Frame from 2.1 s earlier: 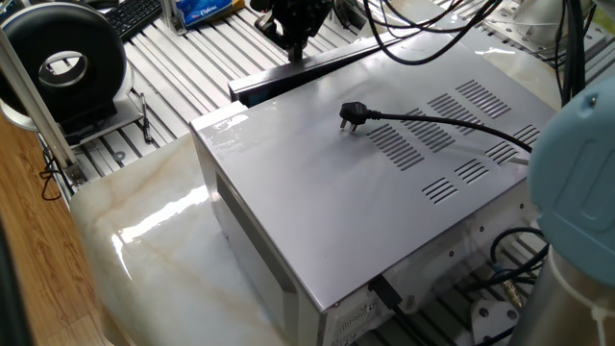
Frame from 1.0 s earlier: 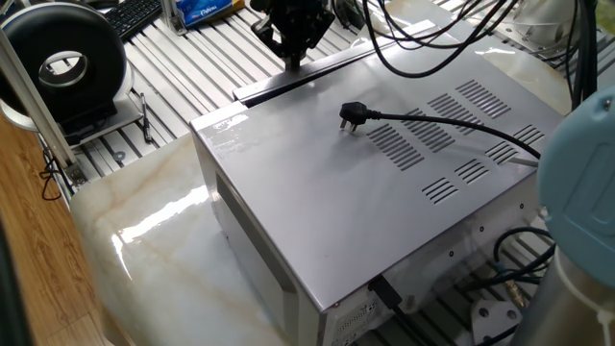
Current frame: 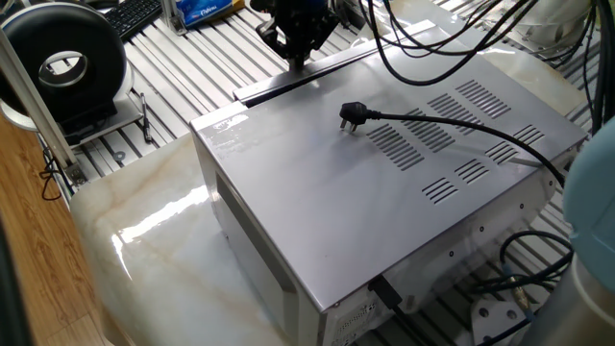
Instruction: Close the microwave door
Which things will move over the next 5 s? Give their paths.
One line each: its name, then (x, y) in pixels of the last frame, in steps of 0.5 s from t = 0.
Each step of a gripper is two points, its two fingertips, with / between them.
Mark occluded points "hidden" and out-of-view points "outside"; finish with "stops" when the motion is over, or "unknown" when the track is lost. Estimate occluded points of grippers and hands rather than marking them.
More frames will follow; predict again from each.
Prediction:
gripper: (298, 79)/(298, 79) (300, 81)/(300, 81) (299, 82)/(299, 82) (299, 82)/(300, 82) (299, 79)/(299, 79) (287, 66)/(288, 66) (278, 38)/(279, 38) (280, 24)/(280, 23) (281, 22)/(281, 22) (286, 25)/(286, 25) (295, 31)/(295, 31)

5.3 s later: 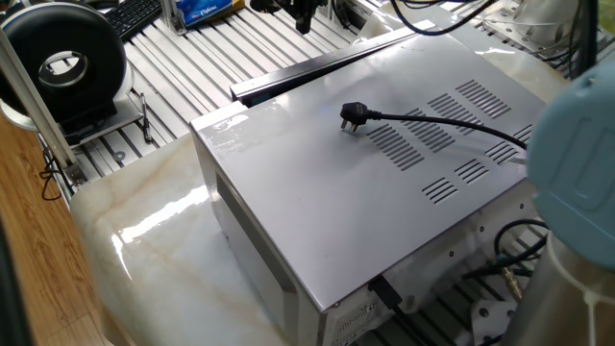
gripper: (300, 32)/(301, 32) (307, 35)/(307, 35) (309, 37)/(309, 37) (302, 35)/(303, 34) (300, 31)/(300, 31) (307, 37)/(307, 37) (315, 46)/(315, 46) (319, 50)/(319, 50) (322, 56)/(322, 56) (320, 64)/(320, 63) (315, 67)/(316, 67)

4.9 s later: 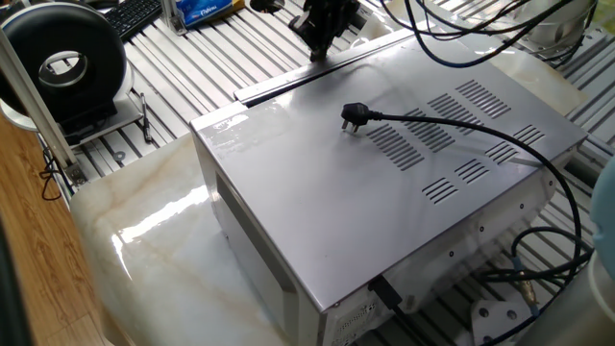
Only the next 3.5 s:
gripper: (316, 67)/(316, 66) (314, 73)/(314, 72) (317, 76)/(318, 76) (321, 79)/(321, 79) (320, 67)/(320, 67) (338, 39)/(338, 39) (351, 23)/(352, 23) (359, 15)/(359, 15)

